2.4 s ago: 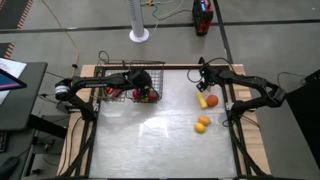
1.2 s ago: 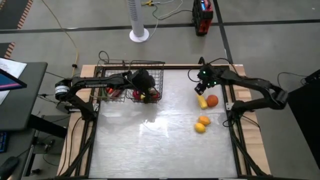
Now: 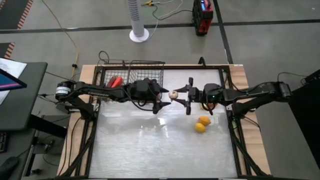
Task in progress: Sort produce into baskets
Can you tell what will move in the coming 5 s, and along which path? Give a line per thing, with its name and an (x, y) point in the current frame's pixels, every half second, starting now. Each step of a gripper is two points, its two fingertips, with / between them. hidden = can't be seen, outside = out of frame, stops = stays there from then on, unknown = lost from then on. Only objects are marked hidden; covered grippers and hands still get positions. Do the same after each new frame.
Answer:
white garlic bulb: (173, 94) (171, 96) (170, 96) (170, 96) (170, 94) (170, 92) (150, 86) (131, 80) (117, 75) (117, 75) (125, 75)
robot's left gripper: (169, 92)/(171, 103) (171, 93)/(172, 104) (171, 96)/(172, 101) (171, 98)/(171, 98) (171, 96)/(171, 97) (170, 95)/(170, 95) (152, 87)/(153, 87) (127, 81)/(128, 81) (117, 80)/(118, 80) (111, 78)/(115, 80) (123, 82)/(128, 87)
robot's right gripper: (172, 99)/(173, 91) (169, 101)/(170, 93) (169, 101)/(170, 92) (169, 102)/(170, 92) (169, 101)/(170, 91) (174, 99)/(176, 88) (178, 100)/(180, 90) (178, 101)/(180, 92) (178, 101)/(180, 92) (178, 101)/(180, 92) (181, 106)/(183, 97)

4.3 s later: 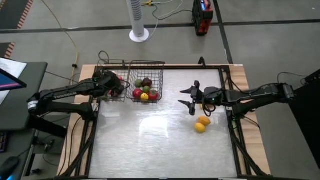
white garlic bulb: (114, 75) (122, 75) (125, 74) stops
yellow corn cob: (202, 100) hidden hidden (202, 100) (204, 100) (198, 100) (180, 104) (170, 105) (163, 105) (162, 102) (153, 92)
robot's left gripper: (112, 79)/(115, 80) (112, 78)/(119, 82) (134, 80)/(139, 87) (136, 80)/(140, 86) (136, 80)/(140, 87) (140, 88)/(143, 95) (156, 102)/(156, 110) (166, 105)/(165, 113) (166, 102)/(166, 111) (166, 102)/(167, 107) (156, 88)/(158, 94)
robot's right gripper: (178, 101)/(180, 92) (178, 101)/(180, 92) (189, 110)/(192, 103) (196, 101)/(201, 96) (198, 103)/(203, 97) (195, 102)/(197, 98) (175, 106)/(175, 99) (167, 108)/(167, 100) (162, 107)/(162, 99) (162, 109)/(162, 98) (173, 103)/(174, 89)

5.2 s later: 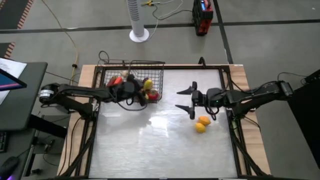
yellow corn cob: (147, 87) (122, 71) (118, 80) (114, 88) (110, 92) (110, 93) (110, 93) (110, 93) hidden hidden hidden
large round orange: hidden hidden hidden (213, 101) (213, 101) (212, 100) (206, 98) (182, 92) (159, 92) (153, 94) (152, 94)
robot's left gripper: (148, 84)/(151, 89) (120, 71)/(124, 74) (110, 74)/(116, 79) (111, 76)/(120, 84) (114, 78)/(122, 85) (117, 80)/(124, 87) (119, 81)/(127, 89) (119, 76)/(126, 84) (139, 83)/(143, 93) (139, 85)/(143, 96) (141, 88)/(144, 99)
robot's right gripper: (175, 105)/(177, 93) (175, 109)/(177, 98) (191, 108)/(196, 99) (208, 99)/(216, 92) (211, 102)/(219, 97) (207, 102)/(215, 97) (205, 102)/(211, 96) (183, 99)/(187, 91) (157, 88)/(161, 79) (160, 96)/(162, 84) (187, 123)/(189, 111)

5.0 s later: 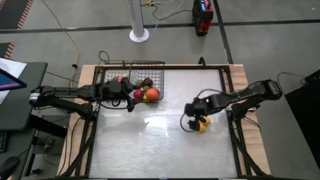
orange-yellow lemon: (204, 120) (204, 120) hidden hidden (165, 87) (154, 81) (154, 85) stops
robot's right gripper: (187, 123)/(189, 111) (201, 122)/(205, 112) (203, 124)/(205, 115) (184, 110)/(187, 102) (162, 88)/(165, 80) (151, 85)/(153, 75) (155, 83)/(156, 72) (163, 88)/(165, 77) (179, 94)/(182, 84) (187, 114)/(190, 104) (194, 123)/(198, 113)

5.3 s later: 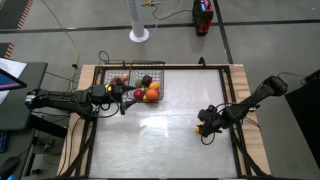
bright yellow lemon: (200, 128) (203, 125) (205, 125) (205, 123) (204, 123) (203, 124) (200, 121) (193, 111) (166, 88) (153, 82) (154, 84)
robot's left gripper: (137, 88)/(139, 100) (137, 89)/(139, 99) (137, 88)/(139, 99) (137, 88)/(139, 99) (137, 88)/(139, 99) (137, 88)/(139, 99) (137, 88)/(139, 99) (136, 85)/(139, 95) (134, 84)/(137, 95) (126, 86)/(128, 96) (124, 88)/(126, 98)
robot's right gripper: (197, 126)/(201, 117) (199, 128)/(203, 118) (200, 127)/(204, 118) (202, 125)/(208, 117) (205, 126)/(213, 120) (203, 128)/(209, 120) (203, 127)/(206, 121) (194, 116)/(197, 110) (168, 93)/(170, 87) (154, 86)/(156, 79) (169, 79)/(171, 70)

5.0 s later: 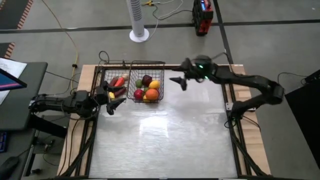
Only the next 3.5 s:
robot's left gripper: (124, 88)/(126, 98) (126, 92)/(127, 103) (127, 98)/(127, 108) (127, 105)/(125, 116) stops
robot's right gripper: (169, 79)/(171, 70) (186, 84)/(189, 75) (197, 88)/(200, 80) (198, 93)/(201, 88) (197, 96)/(200, 92) stops

